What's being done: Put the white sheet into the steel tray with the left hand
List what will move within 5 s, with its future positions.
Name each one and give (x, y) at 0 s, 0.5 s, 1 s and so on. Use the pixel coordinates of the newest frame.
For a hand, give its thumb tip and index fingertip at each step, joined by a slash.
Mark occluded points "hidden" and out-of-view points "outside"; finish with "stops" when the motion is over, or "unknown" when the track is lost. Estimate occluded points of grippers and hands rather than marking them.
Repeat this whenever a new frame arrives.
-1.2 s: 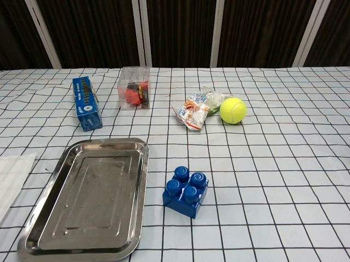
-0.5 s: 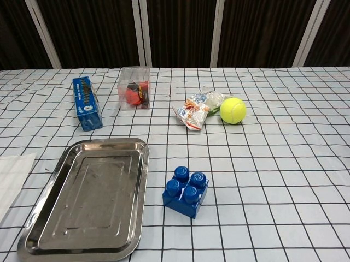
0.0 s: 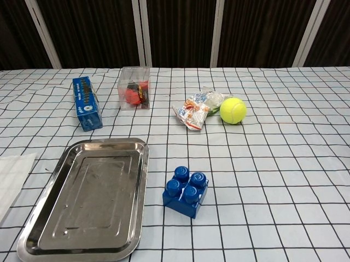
white paper sheet: (0, 192) (0, 192) (0, 192) (0, 192) (0, 192) (0, 191) (0, 183) (15, 136) (55, 109) (87, 174) (96, 194)
left robot hand: outside outside outside outside outside outside outside (9, 139)/(8, 134) (28, 108)/(26, 103) (46, 197)/(46, 194) (56, 222)/(57, 218)

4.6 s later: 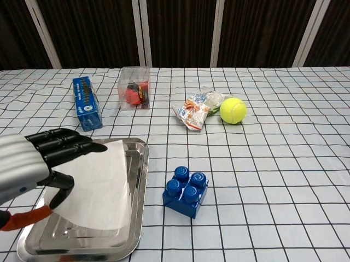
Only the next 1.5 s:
white paper sheet: (90, 186) (97, 196) stops
left robot hand: (51, 211)/(52, 207) (57, 224)/(59, 221) (50, 221)/(78, 201) (44, 218)/(94, 185)

